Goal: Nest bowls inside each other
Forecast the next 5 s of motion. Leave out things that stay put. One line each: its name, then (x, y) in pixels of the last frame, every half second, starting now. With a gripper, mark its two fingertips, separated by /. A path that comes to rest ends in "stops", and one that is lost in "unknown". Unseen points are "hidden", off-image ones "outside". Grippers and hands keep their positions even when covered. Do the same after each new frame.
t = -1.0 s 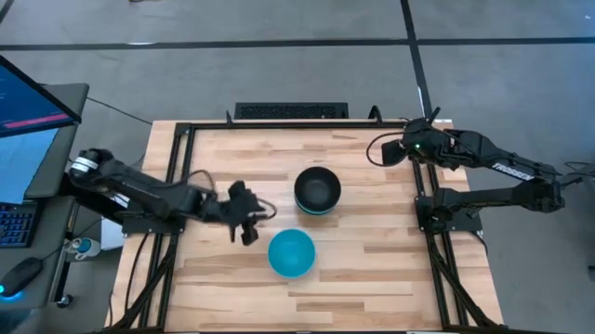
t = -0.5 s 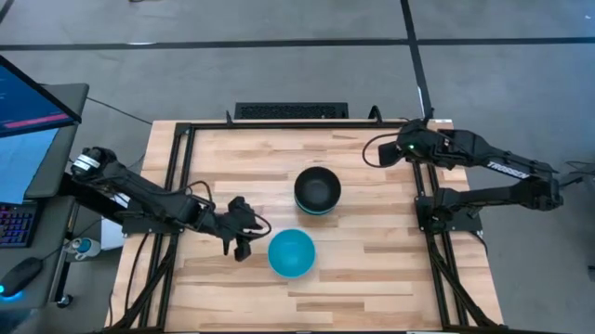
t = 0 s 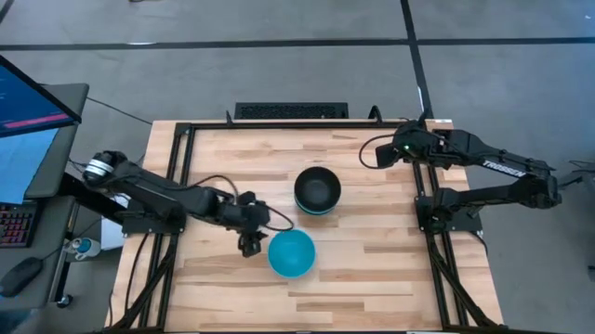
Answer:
teal bowl: (292, 253) (292, 253) (292, 253) (280, 257) (280, 256) (294, 194) (313, 184) (323, 187) (321, 190) (322, 192) (326, 194)
robot's left gripper: (266, 224)/(267, 235) (277, 233)/(279, 245) (275, 233)/(277, 242) (275, 235)/(275, 236) (279, 232)/(279, 232) (290, 174)/(290, 174) (312, 161)/(312, 161) (323, 164)/(323, 164) (323, 170)/(323, 170) (321, 168)/(321, 168) (324, 173)/(324, 174)

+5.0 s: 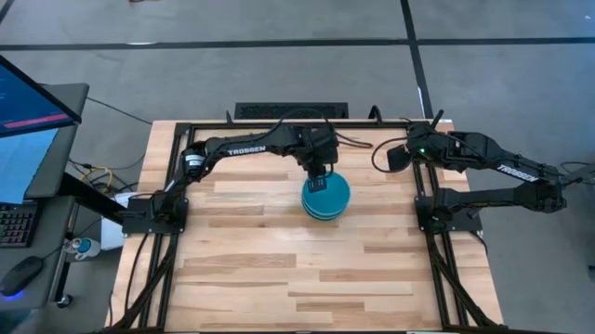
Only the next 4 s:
robot's left gripper: (324, 173)/(324, 174) (337, 163)/(337, 168) (302, 120)/(302, 125) (242, 137)/(242, 139) (197, 147)/(197, 150) (220, 161)/(221, 163) (213, 162)/(215, 165) (228, 174)/(229, 177) (226, 171)/(227, 174)
robot's right gripper: (392, 150)/(406, 145) (390, 146)/(404, 141) (451, 117)/(450, 107) (423, 144)/(424, 135) (428, 156)/(427, 144) (408, 171)/(408, 161) (381, 185)/(381, 172) (368, 194)/(369, 180) (366, 196)/(367, 182)

